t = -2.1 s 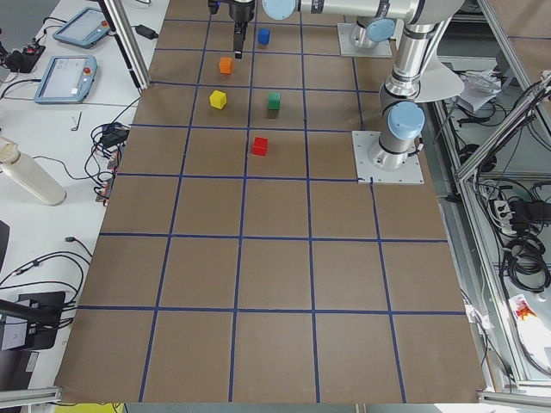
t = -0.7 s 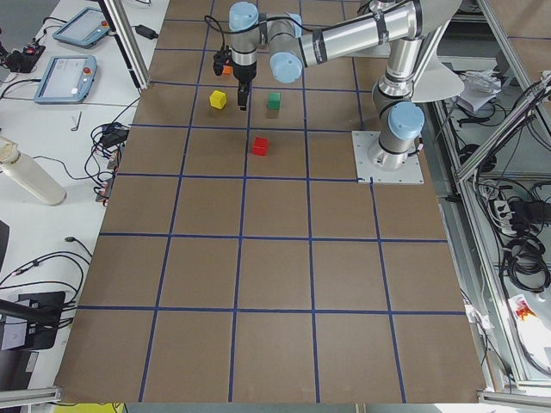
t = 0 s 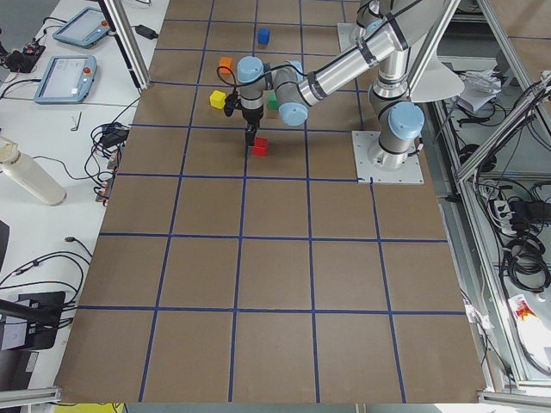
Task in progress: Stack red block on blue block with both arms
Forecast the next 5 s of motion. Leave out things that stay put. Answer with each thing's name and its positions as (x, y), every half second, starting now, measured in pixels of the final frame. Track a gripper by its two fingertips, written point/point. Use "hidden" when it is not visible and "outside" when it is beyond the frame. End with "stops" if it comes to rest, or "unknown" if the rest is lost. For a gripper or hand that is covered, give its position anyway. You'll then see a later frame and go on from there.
red block: (260, 146) (256, 134) (251, 122) (247, 110) (253, 70) (257, 69) (260, 73) stops
robot's left gripper: (253, 146)/(257, 129) (259, 156)/(264, 140) (257, 150)/(260, 141) (247, 116)/(251, 107) (252, 74)/(254, 66) (258, 73)/(259, 65) (261, 78)/(262, 69) (260, 77)/(261, 63) (248, 75)/(248, 60) (245, 75)/(246, 58) (248, 79)/(249, 62)
robot's right gripper: outside outside outside outside outside outside outside outside (265, 5)/outside (265, 29)/(269, 17) (260, 62)/(265, 50)

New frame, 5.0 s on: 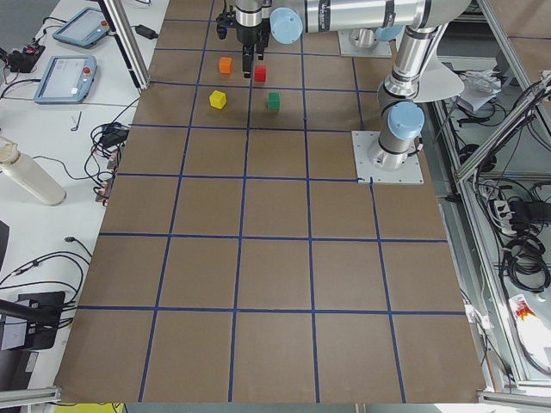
red block: (260, 74) (260, 74) (260, 74) (258, 71) hidden hidden hidden (263, 28) stops
robot's right gripper: (261, 60)/(265, 48) (261, 76)/(265, 64) (262, 79)/(266, 68) (258, 77)/(261, 70) (256, 61)/(258, 54) (258, 41)/(259, 34) (259, 32)/(261, 25) (261, 31)/(263, 24) stops

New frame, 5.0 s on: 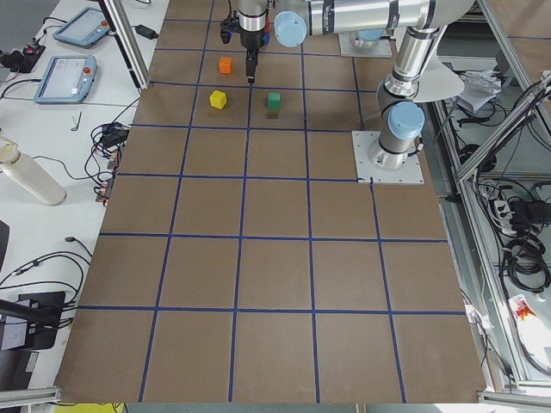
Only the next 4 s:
robot's left gripper: (252, 84)/(254, 67) (252, 84)/(254, 67) (251, 84)/(254, 67) (251, 83)/(254, 67) (251, 83)/(253, 66) (250, 81)/(253, 64) (246, 74)/(249, 58) stops
robot's right gripper: (262, 29)/(264, 22) (261, 30)/(263, 23) (261, 30)/(263, 23) (260, 29)/(263, 19) (263, 7)/outside outside stops

